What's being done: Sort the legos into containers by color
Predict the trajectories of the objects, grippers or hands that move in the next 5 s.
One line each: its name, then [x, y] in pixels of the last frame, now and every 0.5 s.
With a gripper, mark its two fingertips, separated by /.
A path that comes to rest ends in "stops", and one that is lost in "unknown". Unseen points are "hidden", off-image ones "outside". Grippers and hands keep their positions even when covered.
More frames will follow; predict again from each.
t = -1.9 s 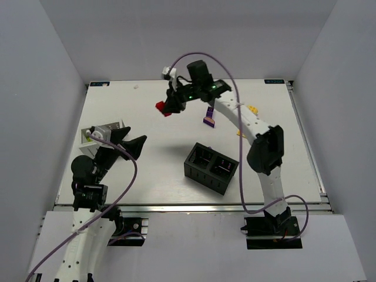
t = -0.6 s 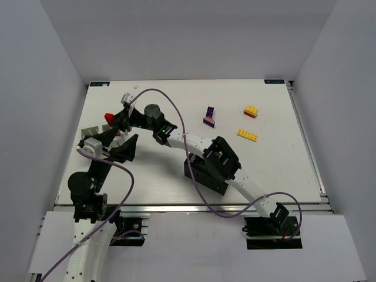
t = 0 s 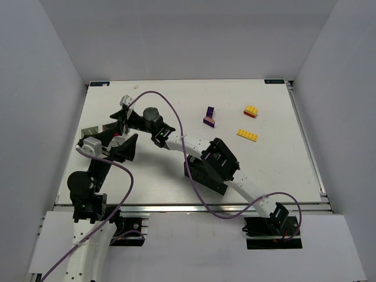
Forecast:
red rounded lego: [250, 113] [250, 113] [250, 113] [250, 113] [250, 113] [250, 113] [250, 113] [248, 113] [242, 102] [231, 95] [225, 110]
yellow curved lego: [251, 110] [251, 110] [251, 110] [251, 110] [251, 110] [251, 110] [251, 110] [250, 110] [244, 100] [235, 94] [230, 109]
robot's left gripper: [117, 125]/[135, 132] [129, 127]/[129, 127] [150, 104]/[162, 104] [176, 112]/[178, 112] [161, 134]/[176, 134] [157, 139]/[171, 142] [156, 142]/[171, 145] [156, 143]/[171, 146] [165, 127]/[178, 131] [181, 104]/[189, 113] [202, 106]/[208, 115]
robot's right gripper: [106, 125]/[110, 117] [129, 95]/[135, 88] [204, 70]/[204, 70] [255, 95]/[265, 91] [253, 121]/[262, 114] [247, 117]/[256, 108] [248, 114]/[256, 106] [249, 112]/[252, 108] [244, 87]/[248, 83] [234, 93]/[232, 94] [227, 110]/[225, 107]

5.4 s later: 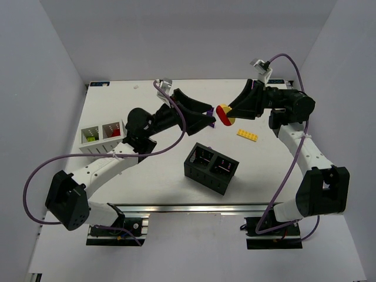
red rounded lego: [223, 116] [223, 115] [223, 114] [213, 109] [178, 99] hidden [115, 132] [116, 132] [116, 132] hidden hidden
yellow curved lego: [228, 114] [227, 113] [227, 112] [227, 107] [230, 104] [238, 118] [238, 124] [234, 128] [212, 138] [199, 145] [197, 154]
robot's left gripper: [212, 106]/[215, 118] [222, 113]/[224, 119] [222, 113]/[224, 116] [212, 109]/[217, 111] [172, 100]/[180, 99] [111, 117]/[119, 115] [102, 122]/[110, 120] [104, 126]/[115, 122] [125, 115]/[136, 113] [146, 125]/[156, 126] [152, 125]/[161, 125]
robot's right gripper: [226, 113]/[223, 110] [224, 112]/[222, 109] [224, 111]/[222, 108] [223, 104]/[223, 100] [227, 103]/[229, 99] [235, 119]/[238, 116] [235, 125]/[238, 120] [232, 130]/[234, 125] [210, 137]/[212, 131] [196, 149]/[197, 144] [196, 152]/[197, 145]

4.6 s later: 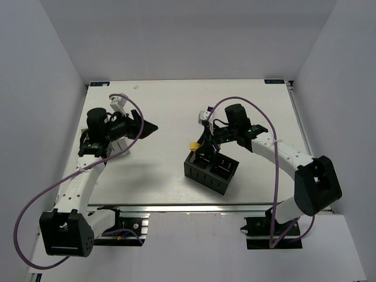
yellow curved lego: [196, 147] [197, 157] [204, 164] stops
yellow flat lego plate: hidden hidden hidden [247, 135] [247, 135] [247, 136] [245, 123] [227, 126] [198, 144] [198, 157] [201, 163]
robot's left gripper: [148, 126]/[157, 127] [155, 125]/[164, 125] [167, 128]/[169, 128] [163, 134]/[171, 137] [161, 137]/[170, 141] [159, 136]/[169, 140] [159, 136]/[168, 140] [158, 135]/[168, 140] [156, 134]/[166, 139] [155, 134]/[166, 138] [164, 124]/[174, 126]
robot's right gripper: [195, 151]/[195, 145] [196, 153]/[197, 144] [212, 132]/[213, 131] [243, 145]/[255, 136] [245, 137]/[253, 127] [246, 139]/[250, 132] [247, 136]/[250, 132] [222, 117]/[224, 111] [198, 146]/[198, 140] [196, 159]/[195, 151] [201, 137]/[201, 137]

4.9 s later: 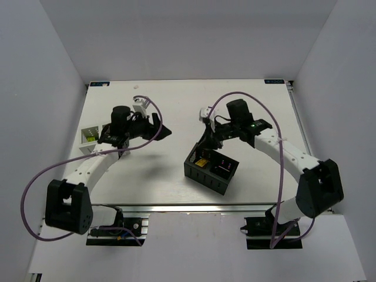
purple lego brick: [210, 112] [210, 112] hidden hidden hidden [221, 94] [219, 147] [222, 167] [220, 173] stops
robot's left gripper: [160, 130]/[171, 132] [191, 105]/[205, 108] [201, 111]/[216, 117] [202, 111]/[213, 115] [203, 107]/[209, 109] [215, 97]/[221, 102] [211, 150]/[215, 155] [217, 162]/[221, 168] [220, 152]/[220, 152] [158, 130]/[178, 134] [152, 124]/[174, 122]
robot's right gripper: [198, 146]/[198, 143] [246, 111]/[248, 111] [249, 116]/[258, 114] [248, 118]/[256, 116] [246, 121]/[254, 119] [252, 122]/[252, 122] [258, 120]/[258, 120] [254, 123]/[260, 121] [245, 126]/[248, 122] [220, 109]/[227, 96] [208, 110]/[218, 101]

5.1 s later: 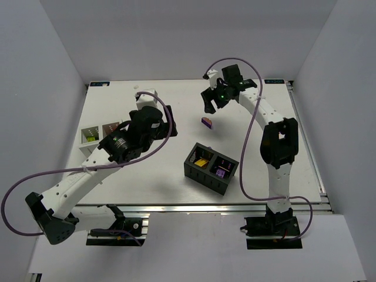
purple lego with tan curved top: [207, 123] [207, 123] [207, 123] [207, 117] [218, 120] [220, 152] [221, 167] [225, 175] stops
robot's left gripper: [152, 125]/[174, 123] [150, 132]/[171, 127] [145, 135]/[165, 129] [145, 137]/[165, 131] [147, 142]/[166, 136] [146, 142]/[165, 137] [145, 143]/[164, 139] [145, 143]/[164, 139] [147, 143]/[166, 140] [149, 146]/[168, 142] [149, 147]/[168, 143]
robot's right gripper: [206, 111]/[216, 103] [208, 120]/[217, 114] [204, 126]/[211, 121] [206, 123]/[209, 121] [218, 122]/[218, 117] [223, 163]/[221, 159] [222, 168]/[220, 162] [221, 166]/[219, 152] [214, 134]/[221, 118] [228, 119]/[243, 110] [237, 123]/[252, 117]

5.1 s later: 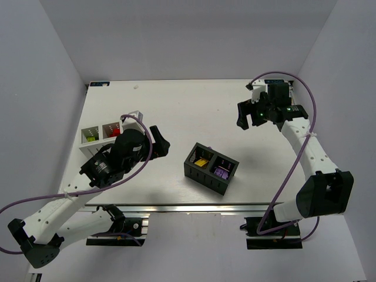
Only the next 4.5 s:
robot's left gripper: [149, 147]/[168, 143] [149, 147]/[169, 143] [150, 147]/[169, 143] [150, 147]/[169, 144] [150, 147]/[169, 144] [150, 148]/[169, 144] [152, 149]/[172, 145] [152, 148]/[171, 145] [155, 150]/[174, 147] [164, 148]/[183, 143]
robot's right gripper: [238, 123]/[253, 117] [239, 126]/[254, 119] [238, 128]/[252, 120] [236, 131]/[249, 122] [234, 135]/[245, 125] [236, 144]/[241, 137] [233, 160]/[235, 154] [226, 164]/[227, 159] [223, 149]/[227, 141] [222, 148]/[228, 139]

